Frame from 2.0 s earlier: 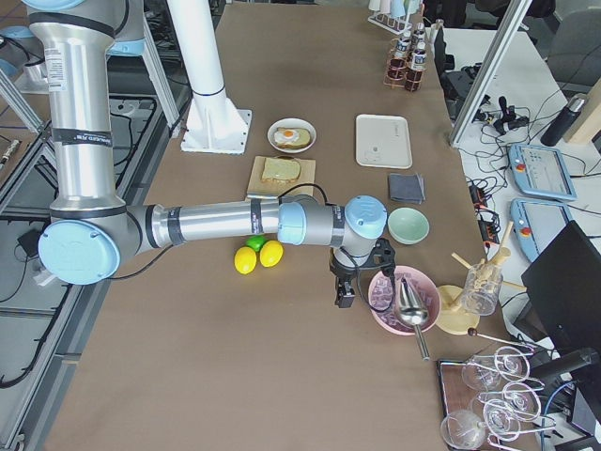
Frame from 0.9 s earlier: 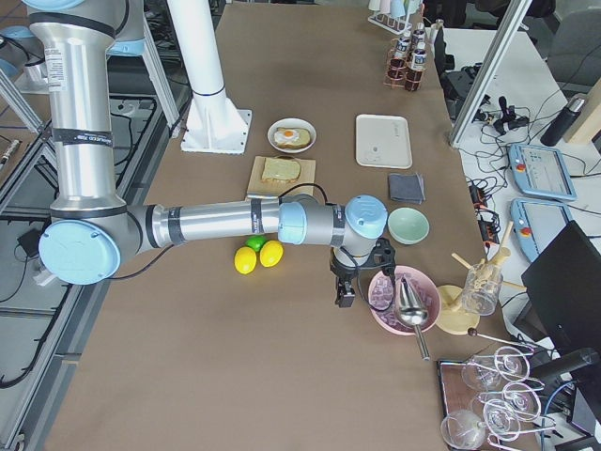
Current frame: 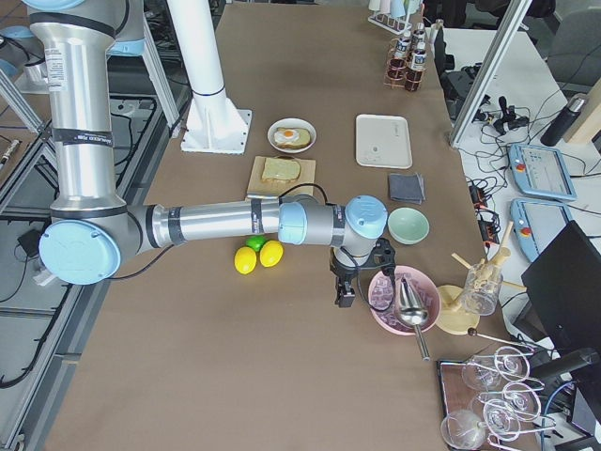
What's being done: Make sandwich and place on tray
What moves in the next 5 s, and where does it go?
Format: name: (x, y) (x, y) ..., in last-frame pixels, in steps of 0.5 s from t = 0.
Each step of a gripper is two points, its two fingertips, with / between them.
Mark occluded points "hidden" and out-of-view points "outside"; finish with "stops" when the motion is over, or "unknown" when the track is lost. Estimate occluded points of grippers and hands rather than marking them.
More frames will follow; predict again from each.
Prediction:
robot's left gripper: outside outside outside outside outside outside outside outside outside outside (370, 8)/(366, 16)
robot's right gripper: (333, 271)/(339, 302) (333, 271)/(338, 302) (333, 271)/(338, 302) (333, 271)/(338, 302) (333, 271)/(338, 302) (333, 270)/(339, 301) (334, 269)/(339, 300) (335, 267)/(341, 297) (340, 254)/(348, 284) (355, 237)/(367, 266) (368, 222)/(378, 250)

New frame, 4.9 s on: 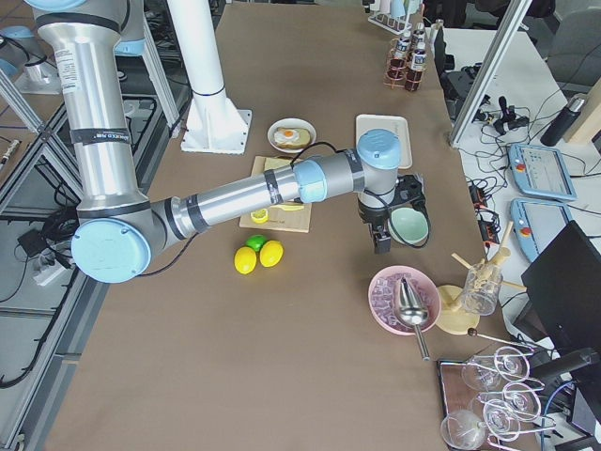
robot's left gripper: (371, 5)/(366, 13) (368, 27)/(364, 33) (365, 38)/(361, 44) (359, 50)/(358, 52) (361, 54)/(360, 57) (361, 54)/(361, 58) (360, 54)/(360, 58) stops
robot's right gripper: (367, 223)/(378, 251) (368, 209)/(374, 237) (368, 192)/(375, 219) (369, 178)/(374, 204) (357, 165)/(361, 190) (334, 160)/(336, 184) (312, 162)/(312, 185) (294, 161)/(293, 183) (283, 160)/(282, 180) (279, 165)/(278, 182) (279, 170)/(278, 186)

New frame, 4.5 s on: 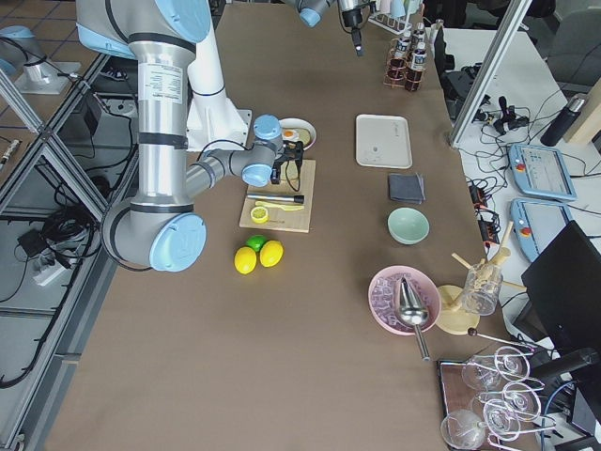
plain bread slice: (281, 170) (281, 170) (281, 170) (283, 166) (289, 152) (294, 139) (293, 136) stops
robot's right gripper: (279, 165)/(278, 182) (279, 170)/(278, 186) (278, 175)/(278, 182) (279, 173)/(279, 175) (285, 153)/(285, 155) (293, 130)/(293, 131) (294, 134)/(294, 135) (288, 133)/(288, 134) (287, 134)/(287, 135) (287, 135)/(287, 136) (291, 127)/(289, 142)

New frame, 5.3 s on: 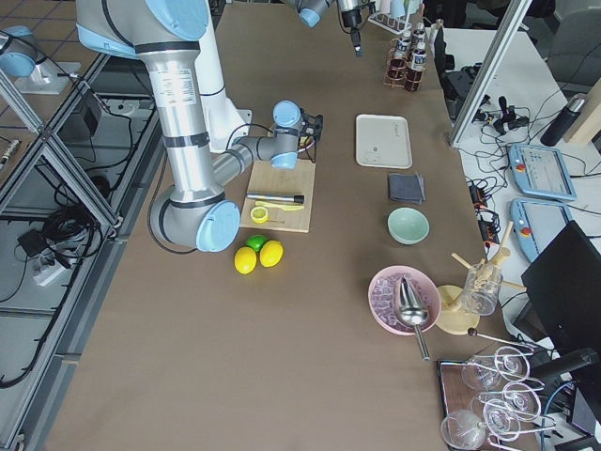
robot's left gripper: (358, 53)/(358, 57) (350, 63)/(351, 66) (336, 80)/(337, 83) (322, 91)/(322, 94) (310, 100)/(310, 104) (300, 107)/(299, 110) (295, 110)/(294, 113) (291, 113)/(290, 117) (290, 116)/(289, 119) (289, 118)/(288, 122) (289, 120)/(288, 123)
robot's right gripper: (301, 123)/(298, 145) (322, 127)/(317, 150) (342, 144)/(337, 167) (355, 171)/(356, 195) (352, 198)/(356, 223) (351, 229)/(358, 256) (353, 250)/(361, 280) (346, 271)/(353, 301) (345, 274)/(352, 304) stops

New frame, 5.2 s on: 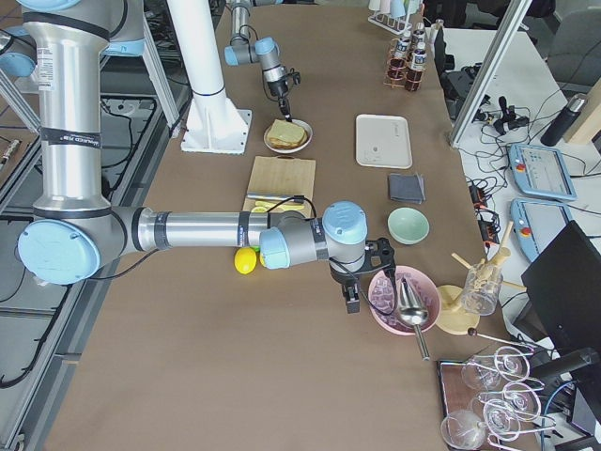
plain bread slice: (286, 133) (286, 129) (297, 124) (320, 120) (343, 115) (364, 114) (378, 124) (384, 130) stops
round white plate: (288, 136) (294, 133) (305, 129) (326, 124) (347, 119) (367, 117) (381, 127) (386, 133) (385, 137) stops
bread slice with fried egg: (288, 138) (294, 135) (304, 131) (326, 126) (348, 121) (368, 119) (381, 129) (387, 135) stops
robot's left gripper: (289, 121)/(289, 122) (293, 119)/(293, 119) (301, 115)/(301, 115) (309, 111)/(309, 111) (325, 105)/(325, 105) (350, 107)/(351, 107) (365, 117)/(366, 118) (367, 123)/(368, 123) (367, 124)/(367, 124) (367, 124)/(368, 124) (364, 118)/(373, 121)

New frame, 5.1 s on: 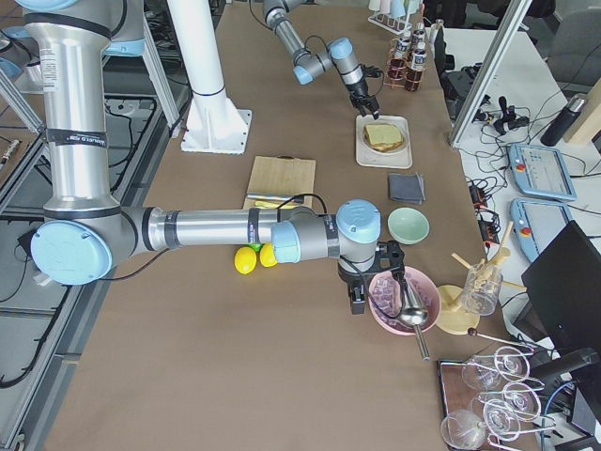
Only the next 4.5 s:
robot's left gripper: (364, 117)/(374, 119) (365, 100)/(375, 102) (365, 88)/(372, 90) (355, 76)/(359, 79) (349, 55)/(351, 59) (344, 37)/(342, 42) (335, 18)/(330, 25) (329, 8)/(324, 15) (325, 1)/(320, 8) outside
robot's right gripper: (350, 276)/(355, 308) (350, 276)/(355, 308) (349, 279)/(353, 311) (349, 282)/(352, 315) (347, 284)/(350, 317) (344, 281)/(347, 311) (342, 281)/(344, 313) (327, 294)/(330, 327) (318, 301)/(319, 336) (319, 301)/(320, 336)

